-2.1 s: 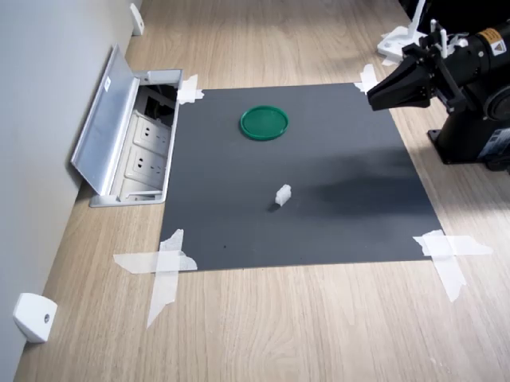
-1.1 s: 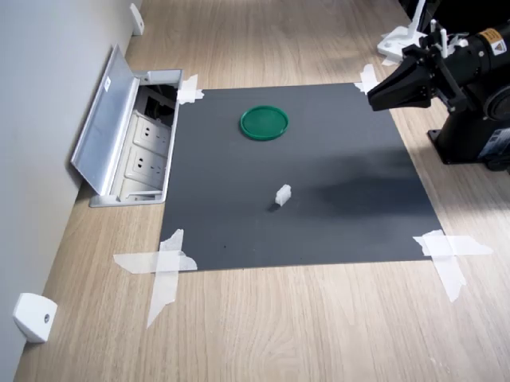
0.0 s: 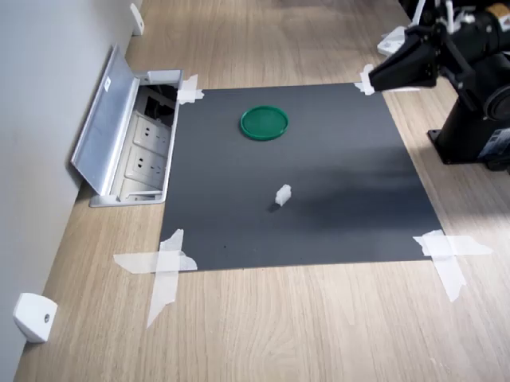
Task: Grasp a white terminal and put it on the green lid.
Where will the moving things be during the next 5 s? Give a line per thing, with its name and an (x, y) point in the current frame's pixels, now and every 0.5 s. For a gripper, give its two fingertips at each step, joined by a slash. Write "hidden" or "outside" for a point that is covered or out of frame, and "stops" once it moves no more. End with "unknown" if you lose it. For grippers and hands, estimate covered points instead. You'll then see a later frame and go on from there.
black robot gripper: (371, 76)/(375, 87) (347, 71)/(354, 80) (327, 99)/(337, 108) (290, 103)/(318, 125) (283, 105)/(304, 132) (274, 140)/(295, 169) (269, 152)/(289, 180) (268, 159)/(287, 188) (271, 160)/(291, 189) (274, 161)/(296, 191) (272, 171)/(292, 201)

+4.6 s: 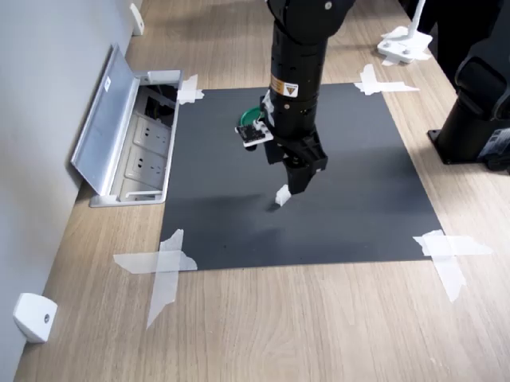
white terminal: (283, 195) (283, 195) (283, 195) (283, 193) (292, 181) (283, 119) (273, 116) (269, 115) stops
black robot gripper: (275, 161)/(296, 191) (271, 173)/(292, 203) (269, 181)/(289, 209) (280, 193)/(284, 201) (286, 181)/(291, 189) (277, 116)/(280, 123) (268, 114)/(272, 120) (263, 113)/(268, 120) (258, 108)/(270, 121) (270, 53)/(279, 65) (332, 25)/(336, 35)

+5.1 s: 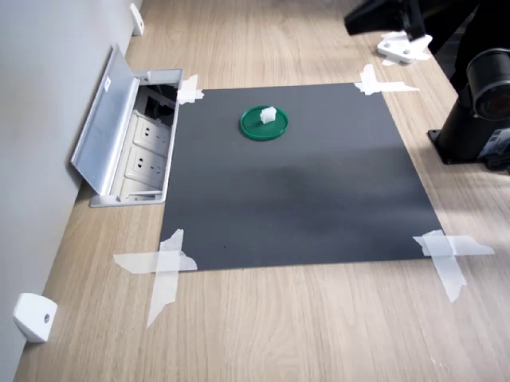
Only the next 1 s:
black robot gripper: (347, 22)/(350, 31) (360, 62)/(362, 72) (361, 76)/(363, 86)

